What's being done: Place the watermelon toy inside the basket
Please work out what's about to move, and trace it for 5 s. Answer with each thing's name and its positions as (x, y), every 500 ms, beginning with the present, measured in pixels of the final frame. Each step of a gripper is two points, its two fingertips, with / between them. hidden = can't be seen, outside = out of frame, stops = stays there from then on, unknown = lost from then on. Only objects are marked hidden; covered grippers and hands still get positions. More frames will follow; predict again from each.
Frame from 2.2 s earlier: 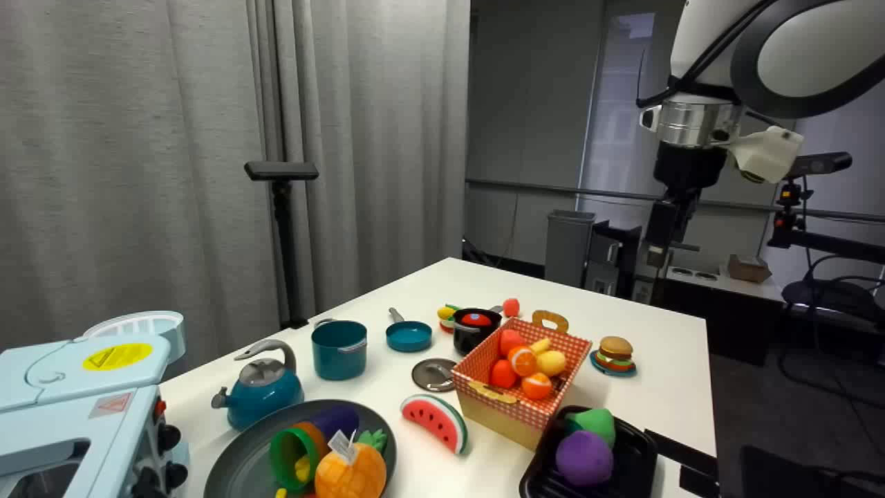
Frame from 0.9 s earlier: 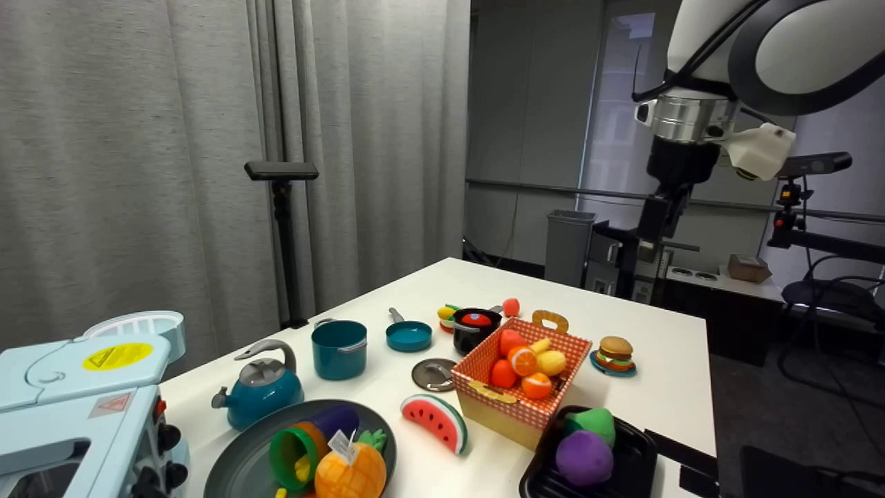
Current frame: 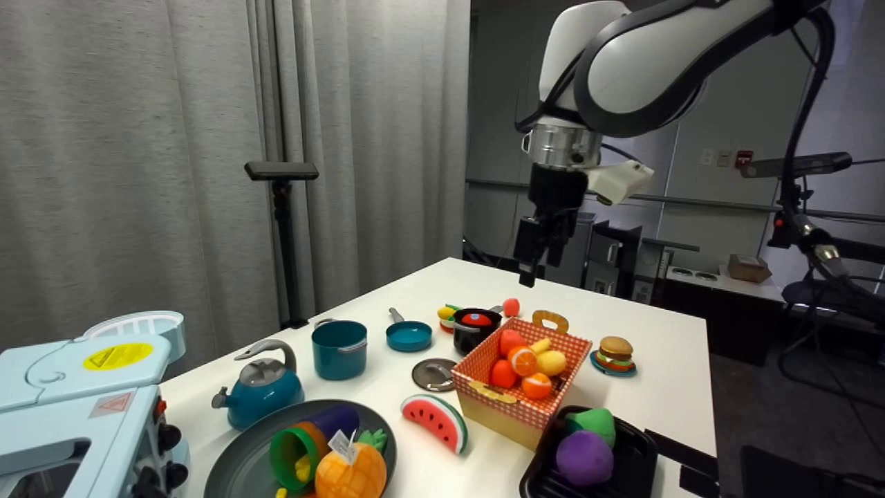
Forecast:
gripper: (552, 264)/(527, 283) (537, 270)/(512, 290) (537, 278)/(512, 298) (507, 304)/(481, 326) (476, 329)/(447, 354) (472, 352)/(443, 379) (472, 370)/(444, 399) (467, 371)/(438, 400) (467, 372)/(437, 400) (449, 362)/(419, 390) (449, 365)/(419, 393)

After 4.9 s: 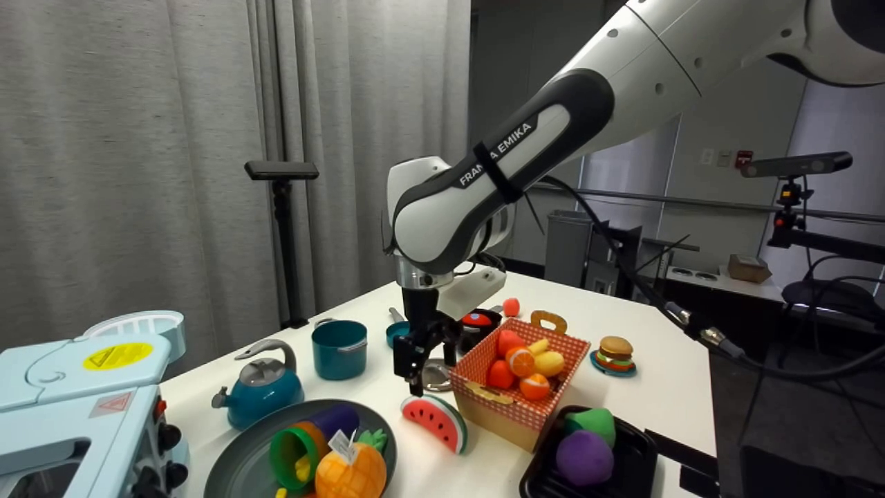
watermelon slice toy: (436, 421) (436, 421) (437, 419) (439, 418) (438, 418) (434, 421) (436, 421) (435, 421) (430, 425) (425, 429) (414, 393)
gripper: (450, 365)/(419, 393) (441, 384)/(410, 414) (460, 392)/(435, 428) (458, 393)/(442, 417) (454, 397)/(451, 402) (439, 393)/(434, 399) (446, 384)/(427, 407) (459, 377)/(434, 410) (456, 392)/(429, 427) (452, 427)/(430, 457) (440, 408)/(431, 419)

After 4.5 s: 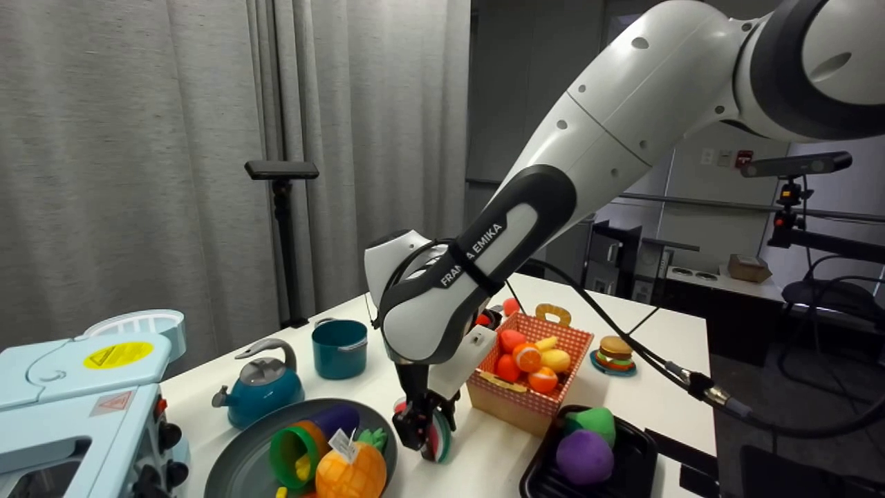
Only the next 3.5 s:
watermelon slice toy: (425, 429) (413, 391) (402, 352) (451, 347) (509, 347) (527, 341) (513, 348) (503, 373)
gripper: (451, 427)/(429, 457) (439, 406)/(430, 416) (425, 367)/(417, 374) (456, 342)/(448, 347) (528, 359)/(520, 364) (564, 349)/(555, 352) (536, 361)/(525, 366) (508, 363)/(482, 381)

